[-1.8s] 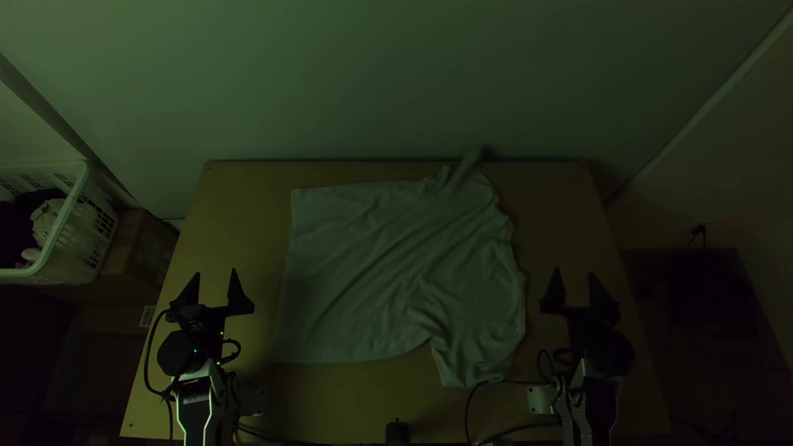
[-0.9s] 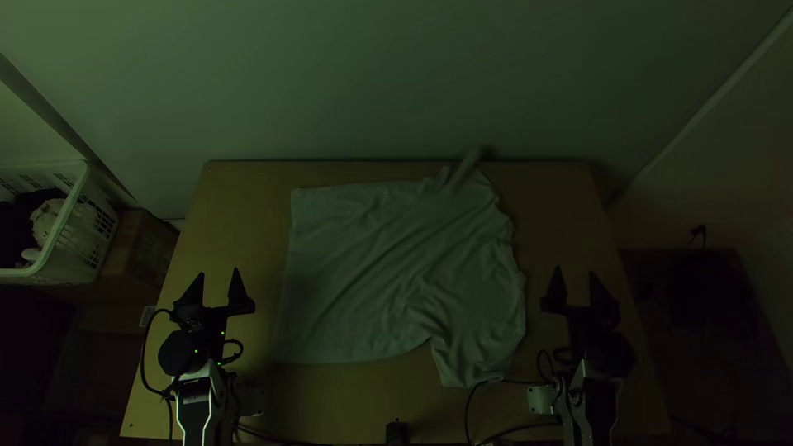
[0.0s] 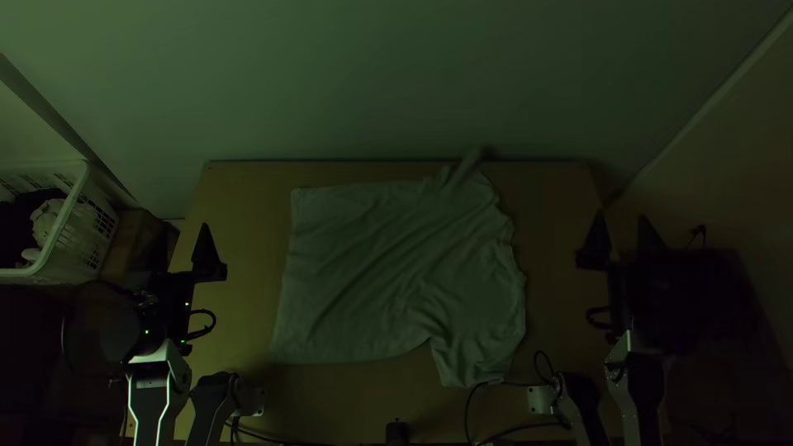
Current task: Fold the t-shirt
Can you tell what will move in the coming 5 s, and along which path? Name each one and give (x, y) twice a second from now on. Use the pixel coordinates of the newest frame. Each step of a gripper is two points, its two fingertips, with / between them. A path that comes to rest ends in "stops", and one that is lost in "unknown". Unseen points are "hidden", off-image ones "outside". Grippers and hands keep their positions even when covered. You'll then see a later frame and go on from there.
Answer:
robot's left gripper: (169, 224)/(214, 220) (199, 173)/(241, 171) (237, 173)/(273, 168) (260, 178)/(291, 173) (270, 183)/(298, 178) (275, 192)/(303, 188) (282, 193)/(310, 191) (283, 192)/(311, 191) (281, 186)/(309, 185) stops
robot's right gripper: (596, 207)/(641, 213) (566, 155)/(606, 162) (526, 147)/(560, 156) (508, 149)/(538, 160) (503, 146)/(531, 158) (500, 147)/(527, 159) (498, 146)/(525, 158) (492, 157)/(517, 170) (487, 169)/(512, 182) (479, 177)/(504, 187) (471, 179)/(497, 186)

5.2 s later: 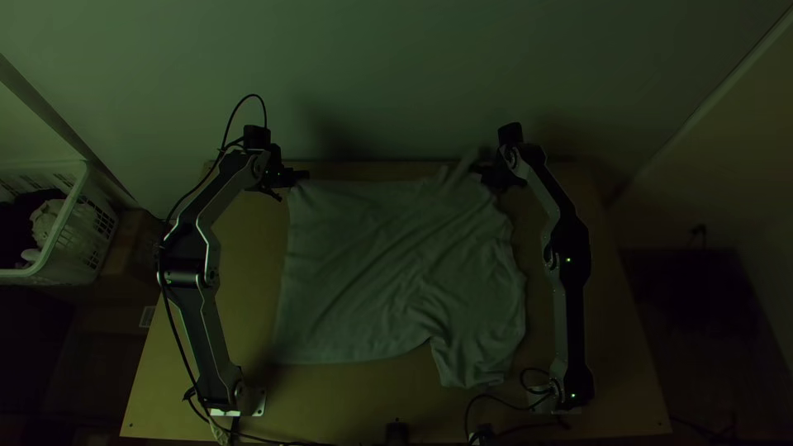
white t-shirt: (404, 270) (404, 269) (404, 270) (404, 277) (404, 285) (404, 290) stops
robot's left gripper: (276, 181)/(305, 180) (272, 179)/(301, 176) (266, 179)/(296, 176) (265, 195)/(295, 191) (261, 210)/(291, 207) (260, 235)/(291, 232) (259, 249)/(290, 247) (260, 251)/(291, 249) (255, 248)/(288, 247) (241, 278)/(276, 282) (235, 311)/(271, 317)
robot's right gripper: (472, 179)/(498, 186) (490, 176)/(516, 184) (494, 169)/(522, 177) (499, 187)/(528, 194) (500, 203)/(532, 210) (499, 232)/(531, 239) (496, 254)/(528, 260) (501, 254)/(533, 260) (516, 255)/(550, 264) (530, 282)/(567, 291) (519, 316)/(554, 332)

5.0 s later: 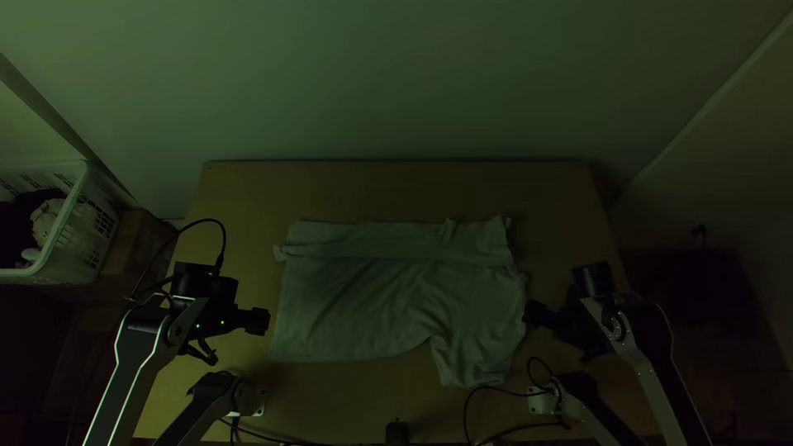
white t-shirt: (404, 295) (404, 295) (404, 295) (404, 295) (404, 295) (404, 295) (406, 294) (407, 291) (408, 285) (407, 275) (405, 267)
robot's left gripper: (235, 311)/(271, 317) (238, 327)/(273, 333) (242, 333)/(277, 338) (245, 332)/(280, 338) (254, 343)/(286, 355) (259, 347)/(290, 362) (257, 347)/(287, 362) (251, 334)/(282, 347) (248, 316)/(279, 328) (263, 296)/(263, 296) (269, 268)/(269, 268)
robot's right gripper: (519, 316)/(554, 332) (510, 336)/(543, 351) (499, 342)/(532, 354) (493, 342)/(526, 351) (494, 342)/(527, 352) (494, 342)/(527, 351) (500, 333)/(532, 344) (511, 325)/(544, 336) (514, 316)/(547, 326) (512, 295)/(545, 305) (505, 273)/(539, 284)

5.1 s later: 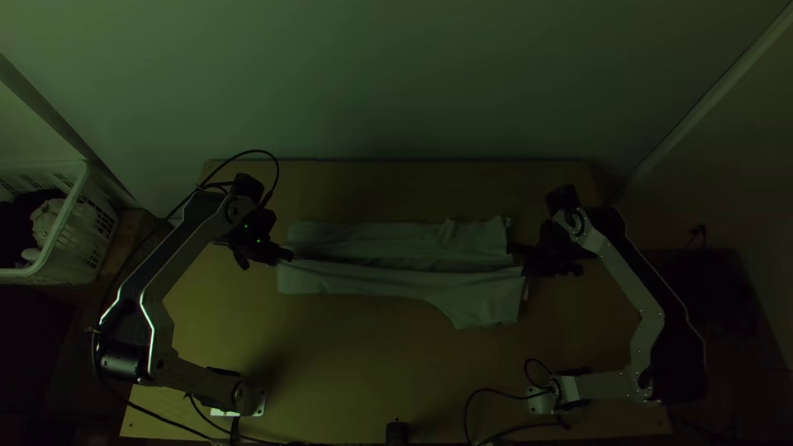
white t-shirt: (405, 265) (404, 256) (403, 250) stops
robot's left gripper: (270, 263)/(270, 263) (277, 238)/(277, 238) (280, 224)/(280, 224) (269, 220)/(297, 228) (274, 222)/(302, 226) (266, 218)/(293, 219) (258, 231)/(279, 225) (264, 246)/(283, 238) (282, 249)/(299, 242) (309, 249)/(328, 244) (303, 251)/(324, 244)
robot's right gripper: (504, 268)/(537, 279) (497, 240)/(529, 251) (495, 219)/(525, 230) (492, 218)/(521, 229) (493, 211)/(522, 222) (508, 194)/(538, 207) (516, 178)/(546, 192) (517, 173)/(549, 187) (521, 173)/(553, 187) (520, 180)/(552, 194) (520, 190)/(552, 202)

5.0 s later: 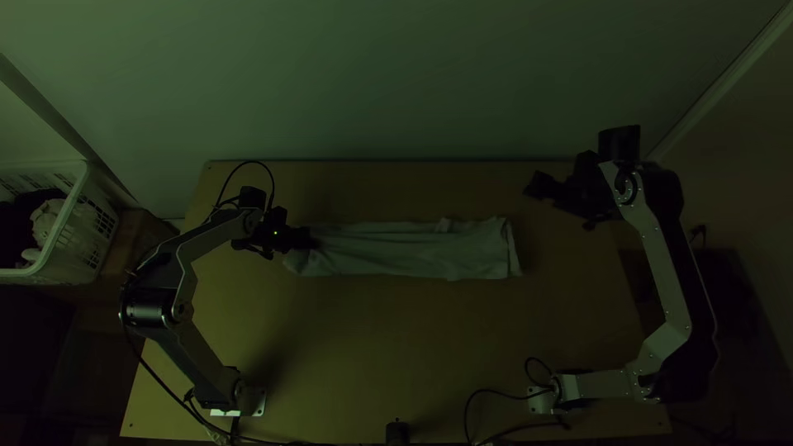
white t-shirt: (400, 249) (346, 249) (316, 248) (320, 247) (346, 249) (359, 250) (364, 251) stops
robot's left gripper: (303, 251)/(324, 244) (245, 251)/(268, 242) (204, 240)/(234, 233) (220, 218)/(254, 217) (276, 208)/(311, 213) (327, 209)/(361, 217) (361, 224)/(393, 235) (388, 219)/(419, 235) (350, 176)/(386, 189) (257, 142)/(303, 152) (162, 187)/(218, 191)
robot's right gripper: (520, 190)/(552, 202) (524, 193)/(556, 206) (535, 191)/(566, 205) (546, 193)/(578, 207) (556, 200)/(588, 216) (572, 207)/(604, 224) (578, 211)/(610, 229) (554, 230)/(585, 246) (549, 214)/(581, 227) (590, 162)/(634, 167) (611, 185)/(669, 181)

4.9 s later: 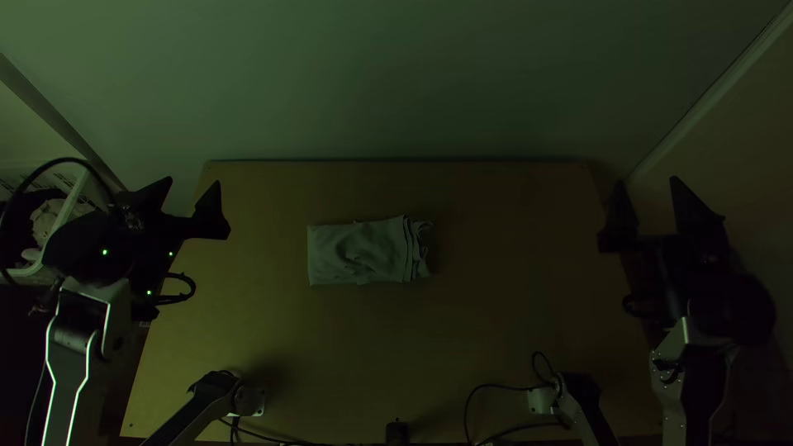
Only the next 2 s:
robot's left gripper: (170, 172)/(226, 177) (171, 250)/(221, 250) (193, 262)/(238, 260) (205, 271)/(246, 268) (202, 271)/(243, 268)
robot's right gripper: (614, 173)/(673, 171) (583, 238)/(637, 234) (556, 258)/(601, 255) (547, 267)/(584, 269) (547, 267)/(584, 269)

